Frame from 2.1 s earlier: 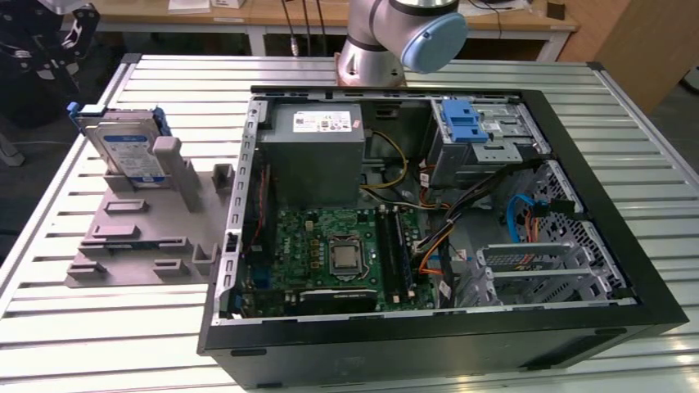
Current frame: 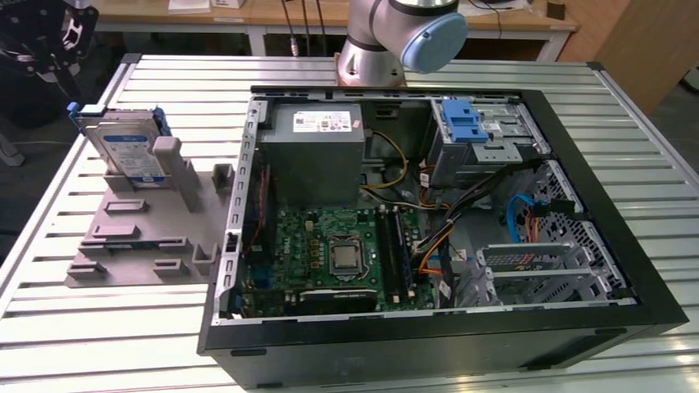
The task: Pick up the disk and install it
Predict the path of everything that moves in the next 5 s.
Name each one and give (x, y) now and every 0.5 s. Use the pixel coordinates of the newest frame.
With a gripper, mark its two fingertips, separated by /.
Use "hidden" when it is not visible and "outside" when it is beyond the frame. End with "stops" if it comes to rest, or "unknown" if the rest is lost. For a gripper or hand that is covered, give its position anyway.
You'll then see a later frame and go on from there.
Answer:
gripper: (79, 99)/(78, 99) (81, 100)/(80, 100) (83, 100)/(82, 101) (84, 101)/(84, 101) (85, 102)/(85, 102) (86, 102)/(85, 102) (86, 102)/(86, 103) (86, 103)/(86, 103) (86, 103)/(86, 103) (88, 100)/(86, 102) (94, 94)/(82, 105)

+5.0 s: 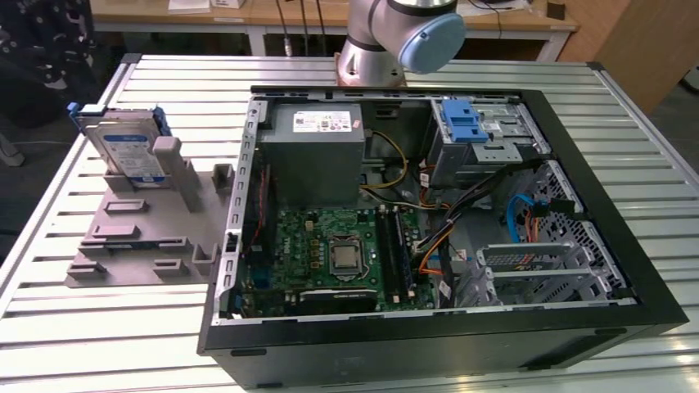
gripper: (94, 94)/(82, 105) (97, 91)/(80, 111) (96, 95)/(79, 116) (97, 98)/(82, 119) (99, 101)/(86, 122) (101, 105)/(88, 125) (102, 107)/(89, 127) (104, 110)/(91, 130) (107, 114)/(94, 135) (109, 118)/(96, 139) (108, 122)/(96, 142)

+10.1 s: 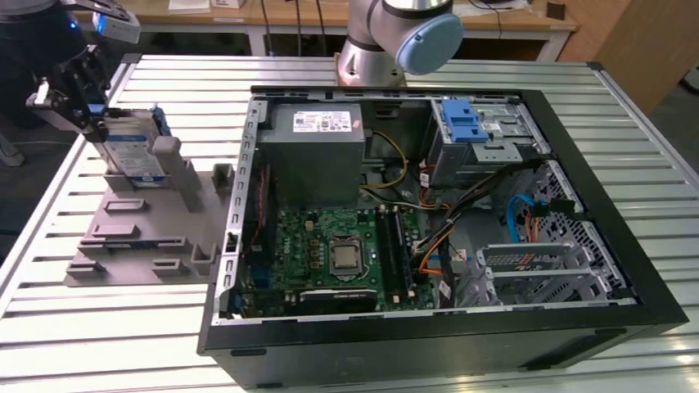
hard disk in blue caddy: (128, 146) (128, 146) (128, 145) (127, 144) (126, 142) (125, 139) (123, 136) (123, 135) stops
gripper: (111, 130)/(102, 146) (111, 129)/(102, 145) (110, 131)/(103, 144) (109, 129)/(101, 141) (107, 126)/(100, 139) (105, 123)/(98, 136) (104, 121)/(96, 134) (103, 120)/(95, 132) stops

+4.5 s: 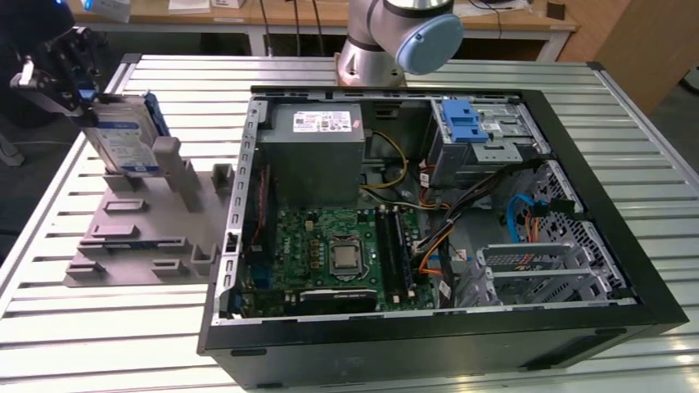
hard disk in blue caddy: (121, 132) (120, 131) (119, 130) (119, 129) (119, 128) (118, 127) (117, 126) (114, 122) (113, 119) (111, 116) (109, 114)
gripper: (101, 117)/(93, 130) (100, 116)/(92, 128) (99, 114)/(91, 127) (99, 113)/(91, 126) (98, 113)/(90, 125) (98, 112)/(90, 124) (97, 110)/(89, 123) (95, 106)/(86, 119) (93, 103)/(84, 116) (91, 100)/(82, 113) (89, 96)/(80, 109)

